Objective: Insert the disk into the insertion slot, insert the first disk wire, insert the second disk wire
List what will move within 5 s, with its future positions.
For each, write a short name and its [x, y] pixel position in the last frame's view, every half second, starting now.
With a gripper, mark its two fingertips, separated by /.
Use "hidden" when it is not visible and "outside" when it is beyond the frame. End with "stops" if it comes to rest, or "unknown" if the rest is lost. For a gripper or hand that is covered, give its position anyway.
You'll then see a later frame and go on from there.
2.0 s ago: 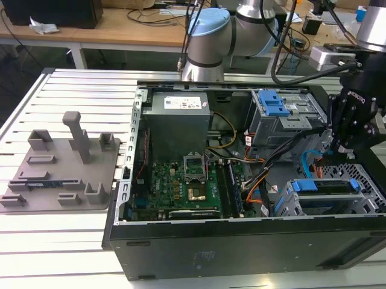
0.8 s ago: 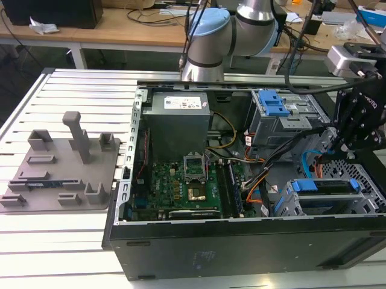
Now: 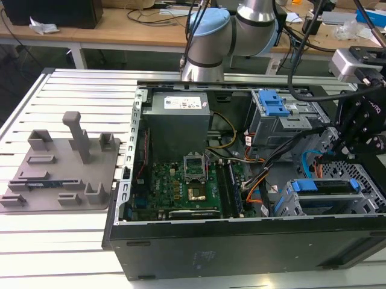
red and orange power wire with black connector: [318, 165] [318, 165] [319, 165] [319, 165] [321, 167] [322, 167] [323, 167] [324, 168] stops
gripper: [338, 153]/[340, 156] [338, 153]/[340, 156] [339, 153]/[340, 156] [339, 154]/[340, 157] [341, 158]/[343, 162] [344, 163]/[345, 166] [344, 163]/[345, 166] [345, 164]/[346, 167] [345, 167]/[347, 171] stops

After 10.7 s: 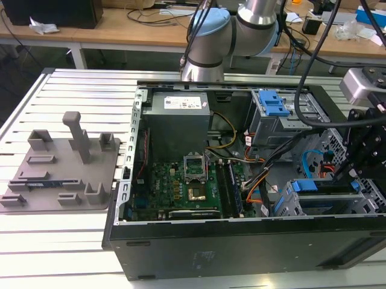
gripper: [345, 174]/[347, 177] [345, 174]/[346, 177] [345, 174]/[346, 178] [344, 175]/[346, 178] [344, 176]/[345, 179] [342, 175]/[345, 182] [347, 165]/[352, 176] stops

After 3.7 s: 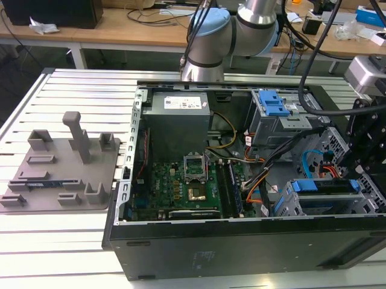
gripper: [348, 164]/[353, 175] [348, 164]/[353, 175] [348, 164]/[353, 175] [348, 165]/[354, 175] [348, 165]/[354, 176] [345, 155]/[350, 165] [346, 150]/[352, 158] [343, 145]/[349, 153] [340, 147]/[346, 154] [333, 148]/[339, 155] [332, 149]/[338, 157]

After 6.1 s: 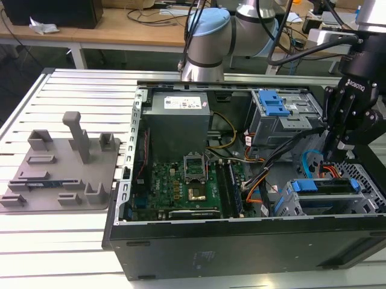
gripper: [331, 152]/[338, 159] [331, 152]/[337, 159] [333, 154]/[334, 156] [332, 155]/[334, 157] [333, 155]/[334, 157] [333, 160]/[335, 163] [332, 160]/[333, 163] [334, 164]/[335, 167] [335, 167]/[337, 170] stops

